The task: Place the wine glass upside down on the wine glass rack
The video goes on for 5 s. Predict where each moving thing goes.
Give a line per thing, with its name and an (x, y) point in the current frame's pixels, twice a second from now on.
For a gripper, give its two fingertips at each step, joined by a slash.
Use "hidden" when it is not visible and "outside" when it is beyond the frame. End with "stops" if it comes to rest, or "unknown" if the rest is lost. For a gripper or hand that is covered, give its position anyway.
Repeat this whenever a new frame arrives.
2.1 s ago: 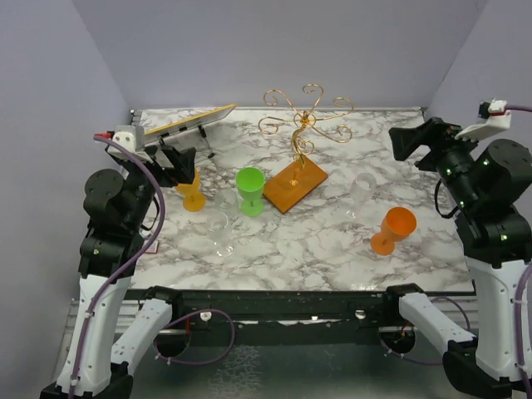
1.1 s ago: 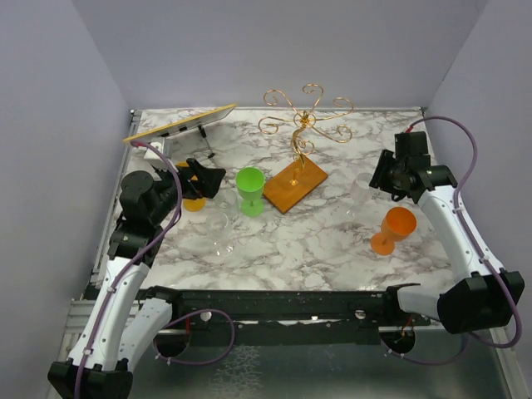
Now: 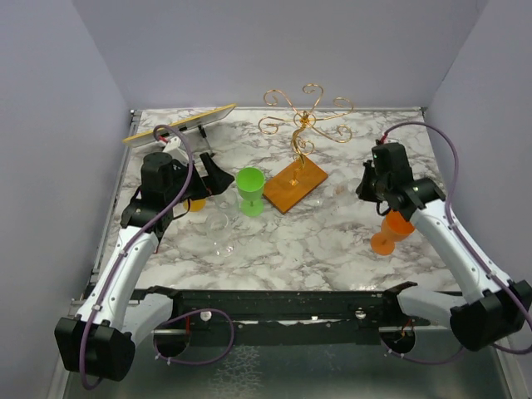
clear wine glass: (341, 194) (327, 192) (291, 181) (231, 165) (221, 147) (220, 137) (220, 137) (218, 134) (216, 131) (213, 132) (208, 137)
robot's left gripper: (211, 182)/(234, 177) (214, 180)/(233, 170) (169, 153)/(191, 140) (159, 163)/(181, 146) (186, 161)/(195, 141) (202, 136)/(201, 119) (195, 128)/(191, 114) (188, 120)/(185, 111) (187, 109)/(187, 108) (184, 103)/(184, 103) (178, 102)/(178, 102)
robot's right gripper: (360, 191)/(361, 191) (346, 188)/(348, 187) (314, 171)/(315, 171) (257, 156)/(258, 154) (249, 135)/(251, 134) (250, 135)/(251, 134) (248, 136)/(249, 135) (244, 136)/(246, 134) (244, 135)/(246, 133) (244, 146)/(252, 139) (263, 175)/(280, 158)

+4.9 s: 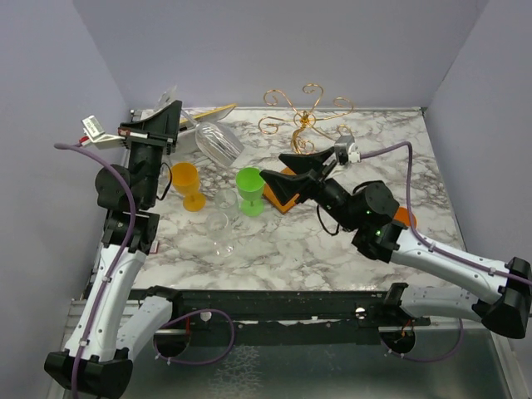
clear wine glass: (207, 133) (219, 166) (220, 196) (222, 199) (223, 201) (237, 204) (274, 200) (306, 190) (313, 176) (307, 169) (297, 172)
robot's left gripper: (178, 101)/(178, 101) (208, 130)/(208, 130) (221, 160)/(221, 160) (224, 165)/(224, 165) (225, 169)/(225, 169) (222, 166)/(229, 176) (193, 161)/(217, 181) (198, 156)/(222, 164) (203, 160)/(226, 160) stops
robot's right gripper: (262, 171)/(278, 155) (251, 181)/(266, 159) (229, 191)/(240, 171) (220, 189)/(225, 178) (216, 189)/(217, 185) (222, 191)/(222, 190) (282, 178)/(282, 178) (310, 174)/(311, 174) (316, 159)/(317, 159) (308, 152)/(309, 152) (295, 157)/(295, 157)

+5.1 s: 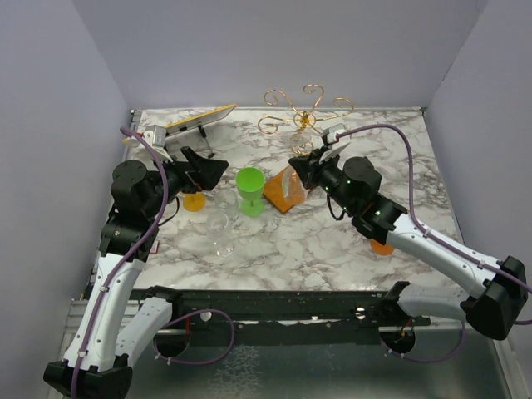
clear wine glass: (295, 172) (300, 173) (303, 170) stops
green wine glass: (250, 190) (250, 190) (250, 190) (250, 190) (250, 190) (250, 190) (250, 190) (252, 189) (249, 179) (224, 142) (200, 120)
robot's left gripper: (204, 163)/(227, 162) (204, 164)/(227, 163) (205, 164)/(227, 163) (205, 165)/(228, 162) (209, 166)/(231, 163) (213, 168)/(233, 163) (234, 178)/(249, 176) (239, 181)/(242, 181) (235, 170)/(235, 170) (197, 133)/(197, 133) (172, 118)/(172, 118)
robot's right gripper: (293, 158)/(294, 157) (298, 164)/(298, 163) (302, 160)/(303, 159) (297, 164)/(306, 160) (298, 164)/(317, 156) (320, 178)/(338, 172) (329, 180)/(348, 175) (332, 178)/(351, 173) (337, 165)/(354, 164) (310, 145)/(328, 144) (238, 112)/(246, 122)

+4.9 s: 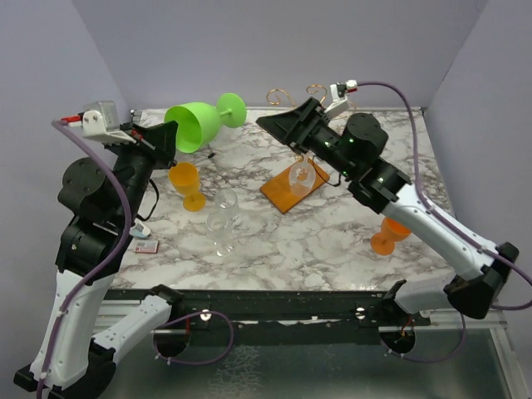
green wine glass: (202, 122) (196, 115) (201, 113) (205, 115) (216, 116) (228, 150) (223, 148) (219, 145) (208, 127) (224, 119) (247, 118)
robot's left gripper: (176, 121)/(176, 121) (168, 119)/(168, 119) (171, 116)/(171, 116) (164, 124)/(187, 128) (131, 143)/(162, 151) (203, 121)/(221, 119) (212, 126)/(219, 123) (227, 124)/(227, 124) (204, 104)/(204, 104) (239, 92)/(239, 92) (261, 92)/(261, 92)
robot's right gripper: (258, 121)/(268, 127) (225, 99)/(226, 112) (213, 90)/(214, 100) (217, 89)/(217, 90) (224, 90)/(225, 90) (223, 138)/(224, 137) (224, 141)/(224, 140) (221, 148)/(223, 141) (235, 158)/(245, 129) (294, 151)/(308, 135) (320, 157)/(333, 145)

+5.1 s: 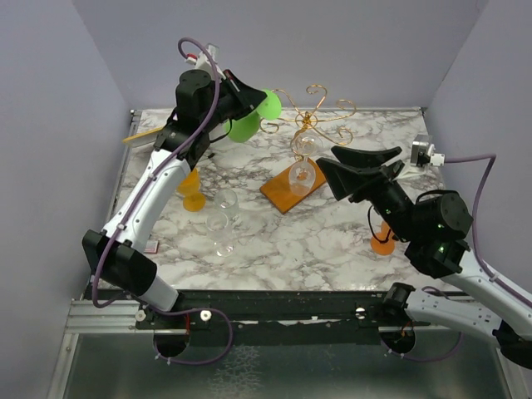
green wine glass: (252, 117) (265, 115) (273, 114) (279, 106) (271, 108) (263, 110) (270, 116) stops
robot's left gripper: (263, 92)/(263, 92) (272, 88)/(272, 88) (279, 86)/(279, 86) (284, 76)/(284, 76) (272, 79)/(272, 79) (267, 81)/(267, 81) (262, 89)/(264, 86) (250, 95)/(261, 83) (212, 97)/(230, 84) (200, 112)/(223, 105) (199, 134)/(223, 132)
robot's right gripper: (319, 158)/(332, 146) (317, 160)/(328, 150) (320, 160)/(330, 151) (322, 161)/(331, 152) (320, 161)/(329, 152) (317, 161)/(327, 153) (316, 157)/(327, 153) (354, 145)/(376, 151) (367, 161)/(395, 168) (370, 172)/(404, 178) (383, 177)/(405, 183)

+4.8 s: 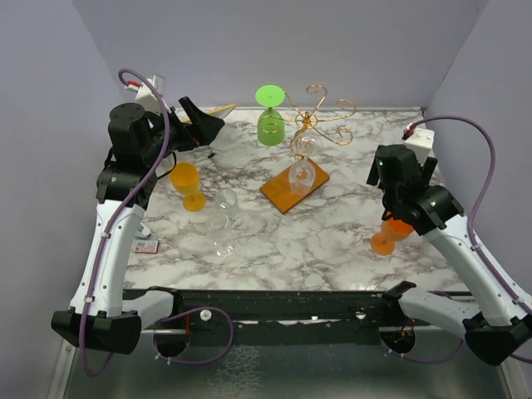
orange wine glass: (394, 229) (394, 229) (395, 225) (402, 204) (415, 176) (408, 149) (401, 126) (397, 124) (394, 122) (391, 119) (391, 118)
robot's left gripper: (199, 125)/(222, 120) (202, 148)/(225, 147) (205, 154)/(229, 153) (209, 141)/(231, 144) (228, 124)/(242, 129) (277, 120)/(290, 125) (302, 119)/(319, 114) (327, 126)/(344, 116) (352, 102)/(367, 95) (372, 95)/(382, 91) (375, 86)/(376, 86)
robot's right gripper: (380, 169)/(411, 177) (384, 200)/(400, 207) (384, 215)/(386, 216) (391, 200)/(391, 201) (433, 169)/(433, 169) (437, 147)/(437, 147) (423, 138)/(423, 138) (421, 137)/(421, 137) (417, 136)/(417, 136) (411, 138)/(411, 138) (410, 144)/(411, 140)

